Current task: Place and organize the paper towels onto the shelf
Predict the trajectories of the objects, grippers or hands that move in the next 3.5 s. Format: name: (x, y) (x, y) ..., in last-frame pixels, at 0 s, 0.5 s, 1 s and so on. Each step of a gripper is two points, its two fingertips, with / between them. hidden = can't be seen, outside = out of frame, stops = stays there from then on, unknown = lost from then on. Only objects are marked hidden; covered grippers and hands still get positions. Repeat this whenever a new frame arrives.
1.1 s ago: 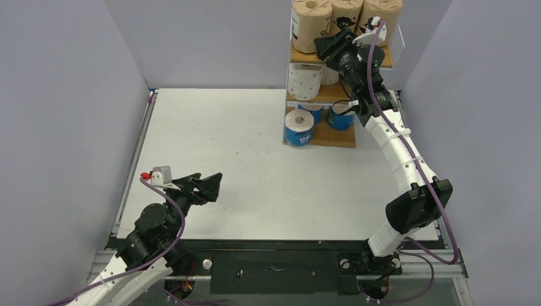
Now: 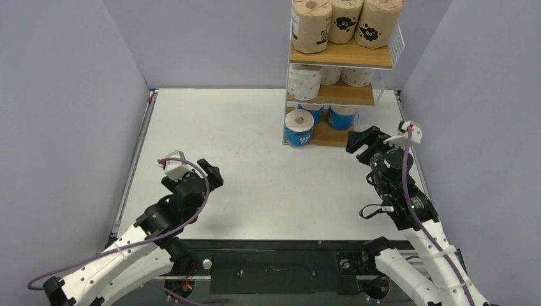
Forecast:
robot's left gripper: (195, 178)/(218, 168) (204, 182)/(227, 174) (195, 162)/(221, 161) (175, 159)/(199, 153) (179, 157)/(202, 154) stops
robot's right gripper: (351, 131)/(366, 139) (378, 152)/(390, 171) (388, 157)/(404, 176) (380, 164)/(399, 177) (376, 155)/(396, 166) (365, 154)/(386, 163) (366, 150)/(386, 158) (365, 150)/(386, 158)

